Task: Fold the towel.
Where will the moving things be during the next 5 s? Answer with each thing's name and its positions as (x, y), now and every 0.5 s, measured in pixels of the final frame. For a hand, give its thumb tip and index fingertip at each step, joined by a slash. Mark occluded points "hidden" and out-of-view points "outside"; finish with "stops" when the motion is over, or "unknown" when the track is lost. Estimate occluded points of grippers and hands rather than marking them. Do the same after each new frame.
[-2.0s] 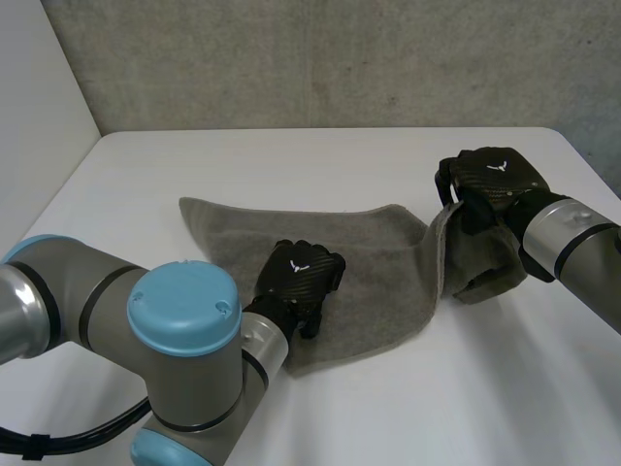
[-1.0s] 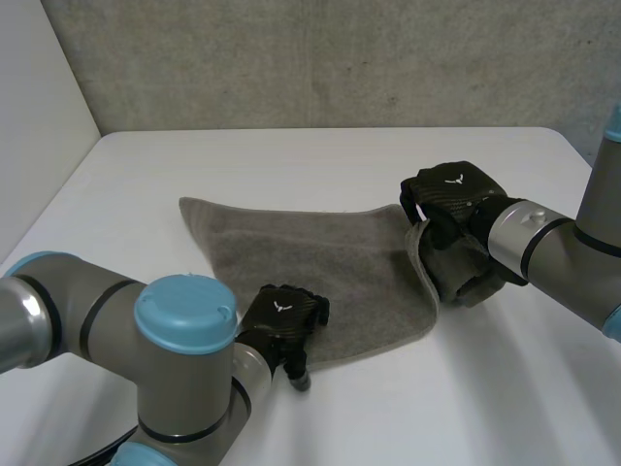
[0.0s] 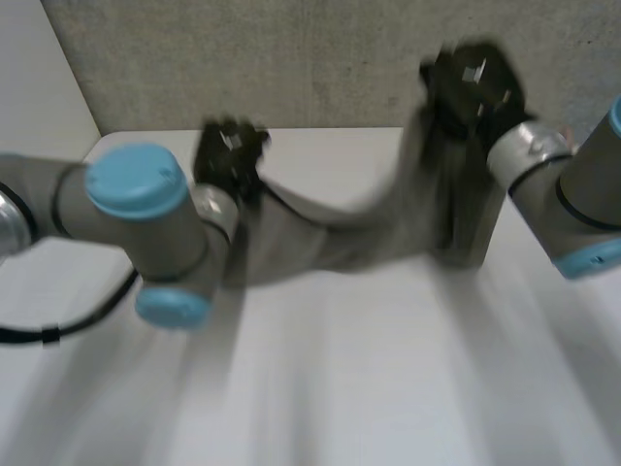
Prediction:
gray towel: (378, 214) (327, 140) (314, 253) (318, 249) (319, 250) (320, 249) (322, 248) (321, 250) (336, 174) (328, 162) (332, 196)
left black-gloved robot hand: (252, 197)/(260, 165) (173, 118)/(187, 103) (194, 309)/(219, 268) (192, 322)/(226, 247) (173, 316)/(201, 250) (162, 307)/(183, 260) (162, 302)/(177, 271) (170, 310)/(185, 279) (148, 177)/(158, 143) (145, 139)/(156, 106) (139, 184)/(153, 152)
right black-gloved robot hand: (446, 129)/(430, 100) (469, 128)/(451, 103) (438, 303)/(410, 280) (467, 277)/(444, 252) (481, 271)/(461, 246) (486, 270)/(465, 244) (488, 270)/(467, 244) (487, 273)/(465, 248) (518, 144)/(502, 116) (503, 139)/(486, 103) (501, 214)/(480, 183)

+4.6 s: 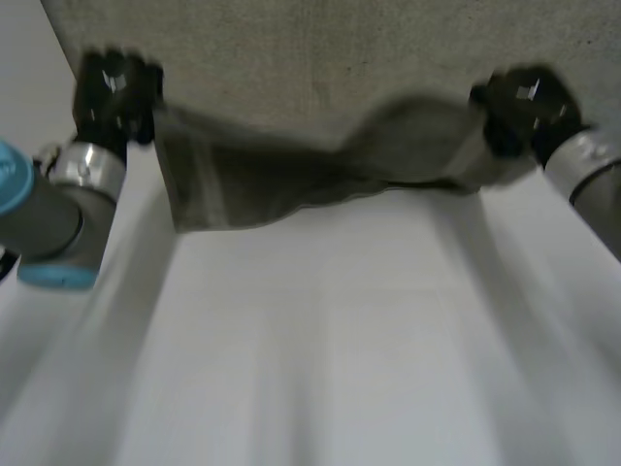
gray towel: (325, 163) (334, 204) (343, 244) (341, 192) (326, 198) (320, 225) (348, 254) (345, 281) (347, 272) (347, 273) (358, 274)
left black-gloved robot hand: (146, 138)/(157, 105) (138, 196)/(152, 164) (130, 254)/(147, 224) (146, 173)/(163, 134) (142, 186)/(157, 151) (121, 229)/(137, 196) (87, 251)/(111, 207) (150, 248)/(169, 215) (177, 240)/(195, 190) (178, 256)/(201, 176) (181, 265)/(201, 177)
right black-gloved robot hand: (497, 146)/(479, 109) (502, 231)/(480, 201) (507, 316)/(481, 294) (525, 179)/(502, 153) (509, 195)/(485, 166) (510, 245)/(483, 215) (578, 237)/(551, 210) (527, 263)/(501, 238) (512, 249)/(486, 203) (517, 283)/(483, 210) (538, 310)/(502, 243)

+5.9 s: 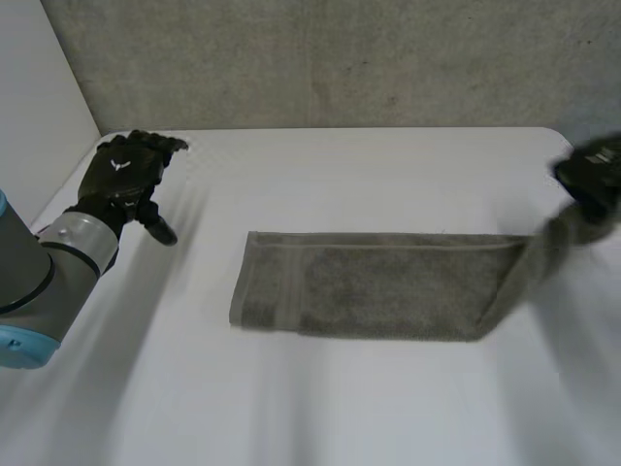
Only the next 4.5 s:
gray towel: (408, 280) (343, 278) (340, 280) (340, 281) (339, 280) (338, 280) (344, 282) (321, 299) (315, 305) (318, 306)
left black-gloved robot hand: (172, 241)/(185, 146) (208, 237)/(222, 138) (271, 271)/(297, 176) (296, 286)/(326, 196) (277, 277)/(300, 189) (263, 277)/(275, 191) (267, 312)/(280, 222) (223, 300)/(232, 209) (239, 256)/(243, 159) (274, 305)/(285, 219)
right black-gloved robot hand: (588, 216)/(563, 184) (349, 265)/(313, 223) (410, 322)/(364, 251) (431, 350)/(388, 277) (437, 344)/(402, 284) (436, 336)/(406, 291) (443, 300)/(412, 262) (310, 325)/(290, 321) (362, 326)/(315, 258) (382, 325)/(343, 245)

